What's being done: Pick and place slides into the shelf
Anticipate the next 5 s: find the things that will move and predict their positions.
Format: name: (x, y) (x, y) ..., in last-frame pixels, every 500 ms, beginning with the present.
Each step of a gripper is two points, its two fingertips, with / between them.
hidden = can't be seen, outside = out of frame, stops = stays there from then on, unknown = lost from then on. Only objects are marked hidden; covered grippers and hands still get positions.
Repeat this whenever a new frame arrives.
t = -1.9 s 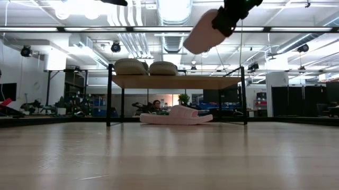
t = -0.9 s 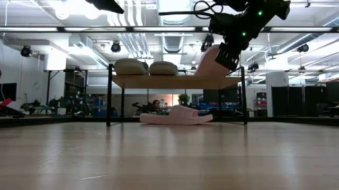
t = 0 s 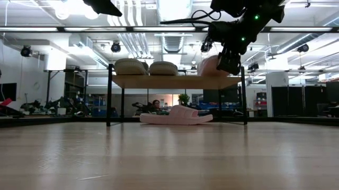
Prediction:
pink slide sandal: (213, 66) (214, 70) (216, 70) (216, 70) (217, 70) (217, 70) (217, 69) (218, 68) (222, 67) stops
robot's right gripper: (217, 69)/(219, 62) (220, 78)/(222, 69) (221, 77)/(222, 69) (209, 53)/(210, 48) (214, 59)/(213, 51) (219, 67)/(218, 59) (220, 73)/(218, 68) (221, 67)/(221, 67) (225, 66)/(225, 66) (225, 67)/(224, 63) (224, 62)/(223, 55)

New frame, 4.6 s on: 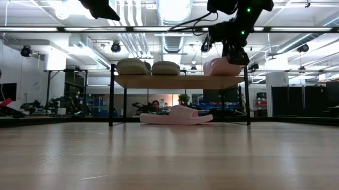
robot's left gripper: (114, 13)/(118, 18) (113, 14)/(117, 20) (114, 15)/(117, 20) (114, 15)/(117, 20) (114, 17)/(117, 22) (114, 21)/(117, 26) (111, 19)/(115, 24) (105, 14)/(109, 18) (103, 16)/(107, 20) (118, 14)/(119, 16) (155, 23)/(156, 30)
robot's right gripper: (224, 66)/(222, 60) (224, 63)/(223, 55) (226, 64)/(225, 54) (224, 60)/(223, 51) (228, 58)/(226, 51) (216, 36)/(213, 35) (219, 59)/(211, 53) (211, 97)/(205, 85) (206, 115)/(199, 100) (206, 61)/(208, 52) (243, 4)/(248, 3)

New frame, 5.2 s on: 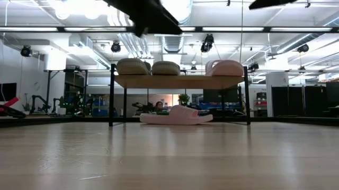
robot's left gripper: (174, 25)/(177, 32) (193, 57)/(201, 70) (201, 73)/(213, 83) (193, 91)/(208, 95) (180, 108)/(194, 109) (180, 108)/(194, 108) (180, 108)/(193, 108) (181, 109)/(192, 109) (187, 115)/(187, 115) (187, 116)/(187, 116) (174, 115)/(181, 117)
robot's right gripper: (249, 9)/(254, 7) (255, 35)/(259, 33) (255, 39)/(260, 37) (256, 39)/(260, 37) (256, 40)/(260, 38) (256, 40)/(260, 38) (256, 40)/(260, 38) (256, 40)/(260, 38) (256, 41)/(260, 38) (256, 42)/(260, 39) (257, 44)/(261, 41)

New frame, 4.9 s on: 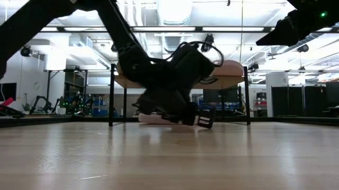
pink slide sandal: (175, 117) (175, 117) (175, 117) (175, 117) (176, 117) (177, 117) (177, 117) (177, 117) (176, 116) (178, 114) (181, 113)
robot's left gripper: (181, 115)/(185, 116) (167, 111)/(178, 114) (169, 107)/(179, 111) (172, 105)/(182, 108) (170, 108)/(177, 111) (171, 111)/(179, 113) (177, 111)/(185, 113) (178, 112)/(186, 114) (181, 113)/(182, 113) (184, 114)/(184, 114) (188, 110)/(188, 110)

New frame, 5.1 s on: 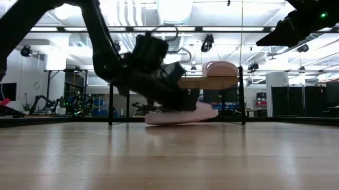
pink slide sandal: (182, 113) (184, 109) (227, 105) (218, 109) (214, 117) (214, 120) stops
robot's left gripper: (191, 107)/(191, 107) (192, 98)/(192, 98) (194, 86)/(194, 86) (192, 91)/(192, 91) (190, 95)/(190, 95) (188, 117)/(185, 117) (190, 85)/(180, 81) (157, 42)/(144, 32) (147, 47)/(135, 38) (149, 51)/(138, 42) (149, 49)/(138, 41)
robot's right gripper: (257, 44)/(261, 41) (257, 44)/(261, 41) (255, 46)/(255, 44) (253, 43)/(253, 41) (253, 38)/(251, 38) (253, 39)/(251, 38) (253, 43)/(245, 39) (254, 80)/(238, 67) (248, 110)/(234, 94) (252, 113)/(237, 96) (235, 112)/(225, 97)

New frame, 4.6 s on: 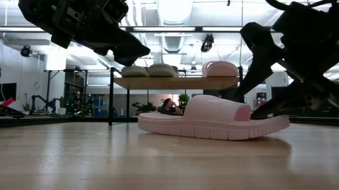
pink slide sandal: (214, 120) (211, 118) (207, 100) (192, 13) (183, 4) (183, 25) (185, 42) (187, 58) (190, 61) (191, 62) (189, 63)
robot's left gripper: (149, 50)/(138, 42) (149, 49)/(138, 41) (149, 50)/(138, 41) (142, 42)/(134, 34) (134, 29)/(132, 24) (123, 8)/(121, 0) (119, 10)/(117, 4) (121, 18)/(120, 14) stops
robot's right gripper: (250, 114)/(235, 98) (233, 109)/(224, 97) (219, 79)/(219, 79) outside outside (192, 15)/(192, 15) (193, 31)/(193, 31) (193, 46)/(193, 46) (196, 50)/(196, 50) (196, 52)/(196, 52) (194, 55)/(194, 55)

